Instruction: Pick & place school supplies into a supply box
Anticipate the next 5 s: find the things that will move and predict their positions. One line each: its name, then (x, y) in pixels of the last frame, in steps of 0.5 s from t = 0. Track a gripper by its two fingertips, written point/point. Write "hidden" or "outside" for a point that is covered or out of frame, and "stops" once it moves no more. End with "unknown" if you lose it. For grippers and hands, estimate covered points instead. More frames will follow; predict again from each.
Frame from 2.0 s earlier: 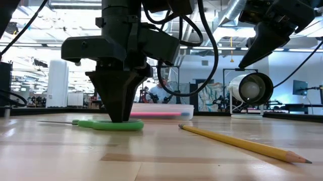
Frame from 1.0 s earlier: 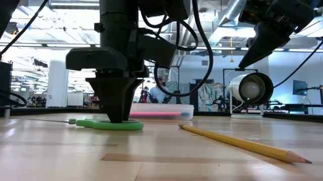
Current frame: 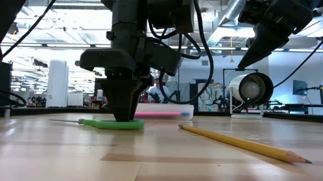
green-handled scissors: (99, 124) (99, 124) (98, 122) (97, 119) (90, 114) (135, 81) (154, 84) (163, 87) (158, 89) hidden hidden
robot's left gripper: (123, 133)/(118, 135) (122, 137)/(119, 139) (120, 133)/(117, 135) (122, 121)/(119, 122) (115, 118)/(112, 119) (156, 80)/(156, 80) (172, 79)/(173, 80) (178, 80)/(180, 80) (175, 82)/(177, 82) (170, 84)/(175, 84) (156, 82)/(155, 80)
robot's right gripper: (242, 65)/(239, 67) (241, 64)/(239, 67) (241, 64)/(239, 67) (241, 64)/(239, 67) (241, 64)/(239, 67) (241, 64)/(239, 67) (242, 63)/(240, 66) (240, 62)/(241, 67) (234, 58)/(236, 63) (234, 58)/(235, 63) (231, 46)/(233, 54)

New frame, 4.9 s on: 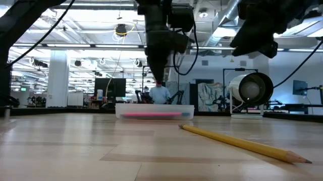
yellow pencil: (244, 144) (244, 144) (244, 144) (244, 144) (244, 144) (244, 144) (244, 144) (245, 143) (251, 141) (256, 138) (260, 136)
robot's left gripper: (160, 83)/(161, 81) (157, 62)/(153, 57) (142, 14)/(137, 8) (109, 16)/(107, 9) (88, 19)/(86, 13) (81, 26)/(76, 21) stops
robot's right gripper: (231, 48)/(232, 55) (217, 53)/(219, 63) (203, 57)/(207, 67) (192, 81)/(197, 90) (187, 76)/(194, 85) (184, 104)/(194, 107) (188, 108)/(200, 112) (198, 109)/(212, 114) (205, 135)/(219, 138) (226, 140)/(237, 141) (243, 142)/(245, 142)

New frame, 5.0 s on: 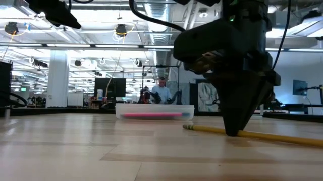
yellow pencil: (260, 136) (259, 135) (259, 135) (259, 136) (259, 136) (259, 136) (259, 136) (261, 135) (265, 135) (266, 135) (249, 132)
robot's left gripper: (81, 27)/(77, 22) (82, 27)/(78, 23) (82, 27)/(78, 23) (82, 27)/(78, 23) (82, 27)/(79, 23) (82, 27)/(79, 23) (84, 24)/(81, 20) (84, 24)/(81, 20) (85, 22)/(82, 17) stops
robot's right gripper: (243, 142)/(245, 142) (244, 143)/(246, 143) (243, 145)/(245, 144) (249, 145)/(250, 145) (245, 144)/(246, 143) (247, 145)/(251, 144) (244, 143)/(251, 143) (262, 145)/(267, 144) (268, 147)/(269, 146) (249, 144)/(250, 144) (239, 137)/(239, 137)

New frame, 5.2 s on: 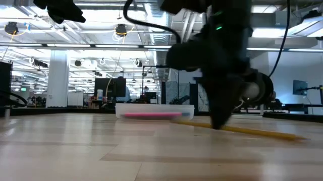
yellow pencil: (237, 130) (216, 115) (195, 95) (177, 69) (168, 66) (155, 73) (151, 86) (156, 103) (156, 105) hidden hidden
robot's right gripper: (222, 129)/(222, 129) (201, 114)/(201, 114) (185, 96)/(185, 96) (168, 66)/(168, 66) (165, 66)/(165, 66) (151, 69)/(151, 69) (149, 84)/(149, 84) (155, 102)/(155, 102) (155, 108)/(155, 108) (161, 113)/(161, 113) (164, 115)/(164, 115)

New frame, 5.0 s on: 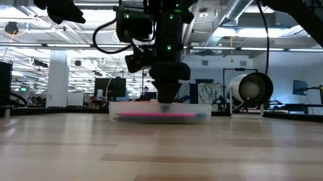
clear and orange plastic supply box: (160, 113) (167, 115) (174, 116) (174, 117) (174, 117) (174, 117) (174, 117) (174, 117) (175, 117) (179, 117) (180, 117)
robot's left gripper: (86, 21)/(83, 16) (86, 21)/(83, 16) (86, 21)/(83, 17) (86, 21)/(83, 16) (86, 21)/(83, 16) (87, 21)/(85, 17) (102, 19)/(96, 16) (131, 58)/(125, 58) (133, 95)/(132, 95) (132, 107)/(131, 108) (131, 107)/(130, 108)
robot's right gripper: (164, 115)/(164, 115) (176, 119)/(176, 119) (183, 120)/(183, 120) (182, 117)/(181, 115) (165, 91)/(168, 91) (175, 82)/(185, 82) (203, 68)/(217, 68) (230, 56)/(249, 59) (232, 60)/(256, 68) (240, 96)/(264, 103) (237, 134)/(256, 135)

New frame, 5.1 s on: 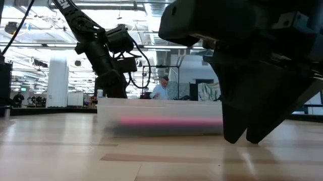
clear and orange plastic supply box: (180, 117) (179, 117) (176, 118) (168, 118) (162, 117) (160, 117) (158, 117) (157, 116) (150, 116) (145, 115) (141, 115)
robot's left gripper: (130, 108)/(129, 108) (120, 113)/(117, 113) (111, 116)/(107, 114) (98, 119)/(93, 117) (91, 118)/(85, 115) (88, 118)/(82, 115) (83, 124)/(79, 121) (90, 117)/(87, 115) (85, 118)/(81, 117) (80, 120)/(75, 118) (75, 119)/(72, 118)
robot's right gripper: (232, 138)/(250, 139) (233, 135)/(247, 133) (245, 131)/(258, 127) (234, 132)/(245, 127) (226, 130)/(232, 125) (227, 127)/(231, 122) (247, 116)/(251, 112) (237, 127)/(239, 125) (226, 125)/(227, 123) (221, 125)/(221, 123) (215, 124)/(215, 122)

